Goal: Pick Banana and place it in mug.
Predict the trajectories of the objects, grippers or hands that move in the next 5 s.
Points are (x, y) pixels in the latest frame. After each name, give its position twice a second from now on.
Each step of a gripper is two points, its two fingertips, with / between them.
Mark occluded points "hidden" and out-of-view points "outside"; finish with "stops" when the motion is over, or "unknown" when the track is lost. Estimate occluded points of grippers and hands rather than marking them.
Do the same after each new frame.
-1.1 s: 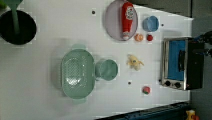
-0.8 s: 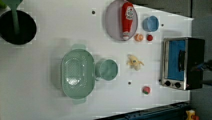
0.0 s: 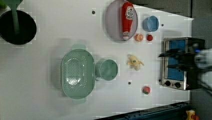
peeled yellow toy banana: (135, 62) (135, 62) (135, 63) (136, 64) (143, 61) (154, 60) (156, 65) (139, 71) (122, 74) (111, 72) (108, 70)
black two-finger gripper: (158, 56)/(167, 67) (141, 64)/(135, 69) (137, 63)/(131, 66) (134, 65)/(131, 66) (142, 61)/(140, 61) (153, 59)/(150, 60) (154, 64)/(152, 65) (138, 70)/(135, 71) (120, 73)/(118, 73) (114, 75)/(110, 72) (128, 73)/(119, 65)

